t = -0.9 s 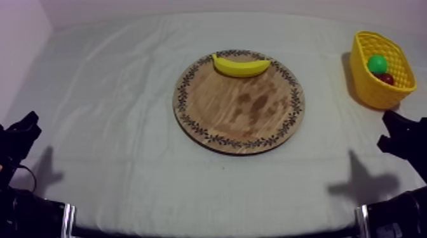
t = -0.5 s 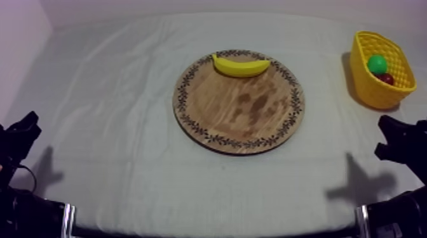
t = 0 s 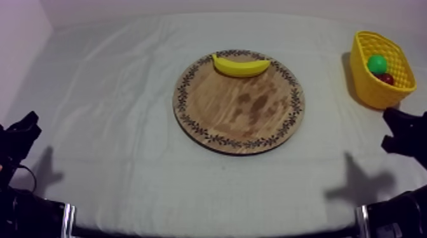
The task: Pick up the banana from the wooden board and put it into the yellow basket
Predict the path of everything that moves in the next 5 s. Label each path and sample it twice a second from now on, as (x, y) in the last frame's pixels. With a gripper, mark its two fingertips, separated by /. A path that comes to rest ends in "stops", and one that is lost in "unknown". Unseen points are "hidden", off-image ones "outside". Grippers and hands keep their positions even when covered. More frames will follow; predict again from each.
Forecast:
robot's right gripper: (392, 118)/(392, 118) (414, 43)/(417, 43) outside outside (272, 22)/(273, 19) (274, 34)/(286, 12) (269, 58)/(281, 28) (267, 58)/(278, 30) (254, 69)/(264, 45) (246, 80)/(255, 57) (244, 82)/(251, 64)

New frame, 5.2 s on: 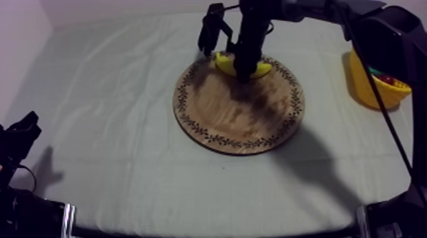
yellow banana: (242, 68) (265, 60) (288, 53) (367, 38) (394, 45) (384, 54) (382, 62) (382, 68) (382, 72) stops
robot's right gripper: (245, 78)/(249, 66) (244, 76)/(249, 64) (296, 66)/(300, 52) (375, 45)/(381, 34) (400, 57)/(408, 51) (382, 59)/(390, 54) (380, 63)/(392, 54) (385, 49)/(386, 48) (378, 59)/(378, 59) (405, 88)/(406, 88) (422, 105)/(422, 105)

